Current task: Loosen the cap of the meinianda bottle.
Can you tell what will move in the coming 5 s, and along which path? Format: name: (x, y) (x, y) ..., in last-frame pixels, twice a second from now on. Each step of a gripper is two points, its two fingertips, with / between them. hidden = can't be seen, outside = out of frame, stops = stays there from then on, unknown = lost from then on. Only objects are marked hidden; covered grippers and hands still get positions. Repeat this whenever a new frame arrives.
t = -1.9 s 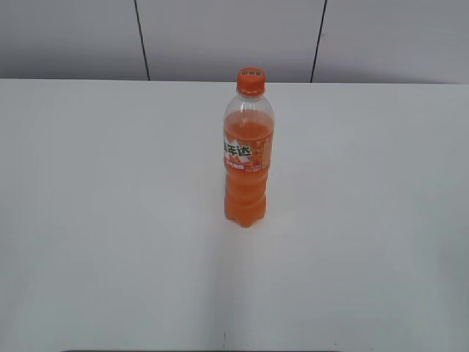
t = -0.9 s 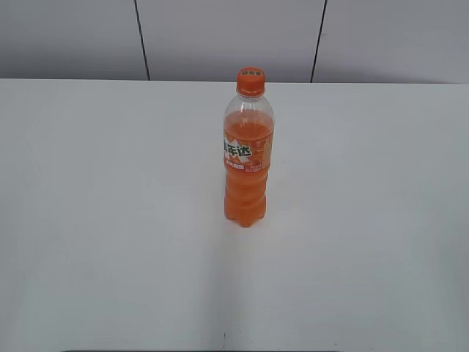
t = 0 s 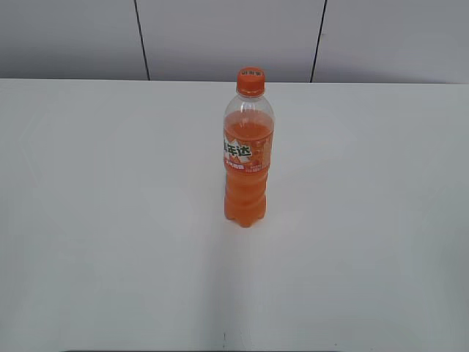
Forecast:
left gripper: outside outside outside outside outside outside outside (37, 52)/(17, 46) (108, 104)/(84, 85) (158, 150)/(134, 121) (200, 176)/(181, 142)

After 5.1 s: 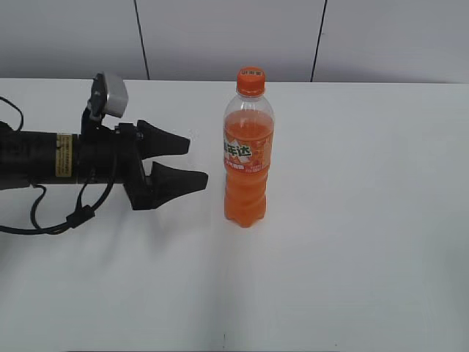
left gripper: (207, 180)/(189, 145) (249, 180)/(233, 142) (254, 176)/(239, 142) (260, 173)/(245, 143) (262, 171)/(248, 143) (262, 171)/(248, 143) (263, 177)/(249, 147) (264, 182)/(250, 150) stops
right gripper: outside outside outside outside outside outside outside outside (353, 24)/(389, 22) (279, 58)/(315, 53) (244, 79)/(280, 71)

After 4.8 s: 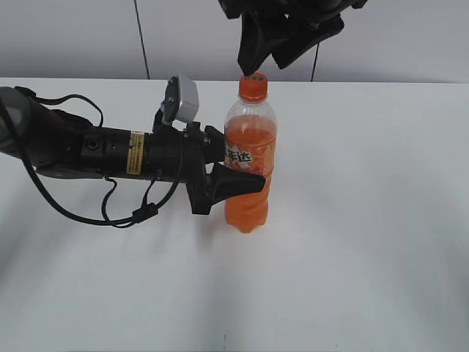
right gripper: (246, 74)/(281, 67) (239, 88)/(280, 78) (239, 94)/(276, 84) (241, 97)/(272, 89) (243, 99)/(264, 86) (258, 101)/(252, 77) (267, 102)/(254, 74) (264, 95)/(269, 65) (235, 72)/(287, 67) (236, 87)/(280, 83) (238, 96)/(271, 89)

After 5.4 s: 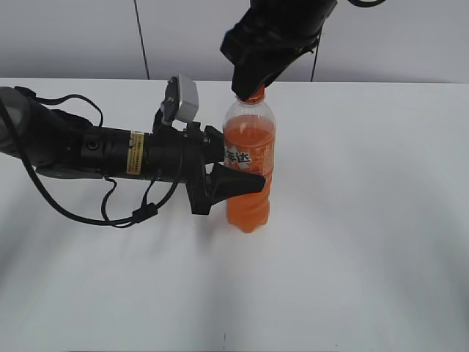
right gripper: (241, 98)/(263, 86) (260, 100)/(251, 76) (266, 92)/(265, 64) (260, 77)/(283, 47) (237, 67)/(291, 59) (232, 80)/(284, 80) (235, 92)/(275, 91) (242, 96)/(267, 88) (247, 101)/(257, 80) (254, 102)/(252, 78) (260, 102)/(248, 77)

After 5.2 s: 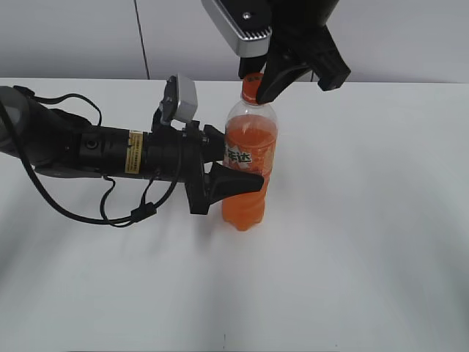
right gripper: (263, 102)/(245, 76) (259, 108)/(239, 73) (245, 84)/(272, 54) (240, 88)/(275, 72) (234, 92)/(278, 89) (242, 96)/(267, 83) (251, 100)/(255, 77) (260, 100)/(248, 74) (268, 99)/(249, 74) (265, 97)/(246, 71) (250, 80)/(245, 56)

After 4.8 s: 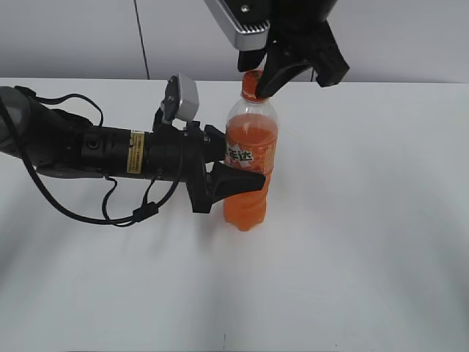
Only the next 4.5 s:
orange bottle cap: (256, 83) (256, 83) (256, 83) (256, 83) (255, 83) (253, 84) (253, 81) (254, 79) (264, 62) (277, 36)
right gripper: (262, 96)/(243, 70) (232, 55)/(248, 37) (222, 46)/(262, 37) (238, 79)/(278, 78) (241, 96)/(273, 90) (243, 100)/(264, 84) (253, 99)/(254, 77) (262, 98)/(246, 72) (270, 84)/(258, 55) (278, 60)/(276, 28)

